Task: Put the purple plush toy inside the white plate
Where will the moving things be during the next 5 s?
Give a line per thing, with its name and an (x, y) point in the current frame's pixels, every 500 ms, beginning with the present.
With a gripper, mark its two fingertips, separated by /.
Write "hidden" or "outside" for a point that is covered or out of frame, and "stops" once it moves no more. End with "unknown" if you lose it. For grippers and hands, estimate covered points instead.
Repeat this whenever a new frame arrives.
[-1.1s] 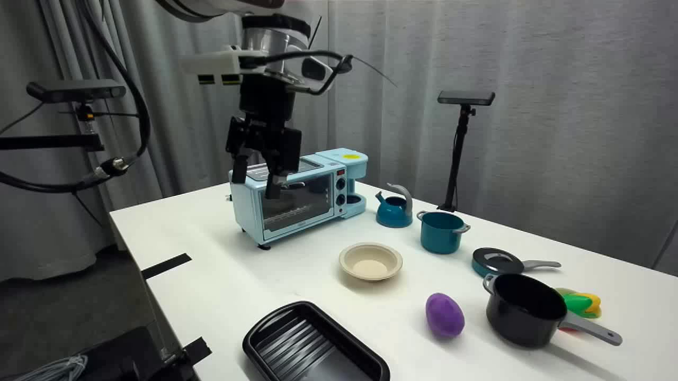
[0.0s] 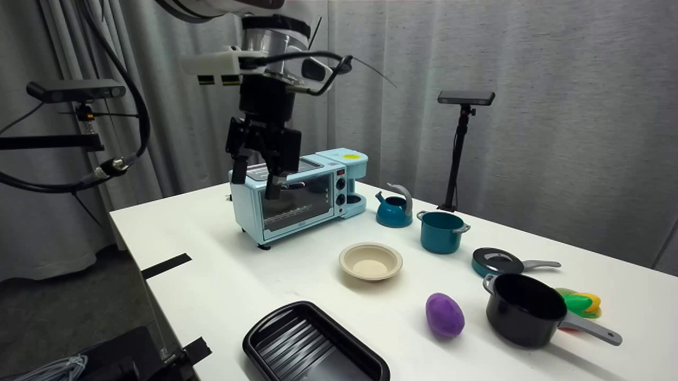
gripper: (272, 199)/(240, 184) (297, 190)/(265, 175) (371, 197)/(338, 182) (411, 229)/(380, 212) (443, 265)/(410, 245) (456, 298)/(424, 274) (489, 324)/(451, 296) (497, 323)/(457, 296) (480, 314)/(444, 289) (473, 313)/(437, 289) (458, 319)/(424, 296)

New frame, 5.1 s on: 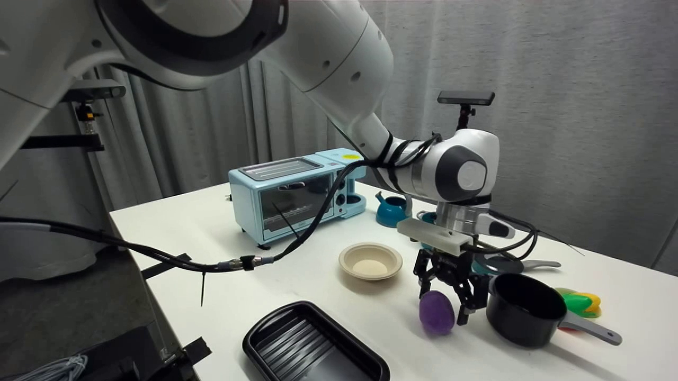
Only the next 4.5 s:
purple plush toy: (436, 312) (450, 319) (450, 253) (406, 203) (376, 199) (376, 229) (374, 244) (373, 249) (371, 253) (371, 255)
gripper: (460, 323)/(425, 300) (463, 339)/(442, 325) (468, 269)/(456, 265) (416, 205)/(407, 204) (385, 207)/(377, 205) (385, 237)/(377, 235) (382, 254)/(373, 250) (392, 252)/(368, 243) (402, 240)/(373, 229) (403, 239)/(373, 228)

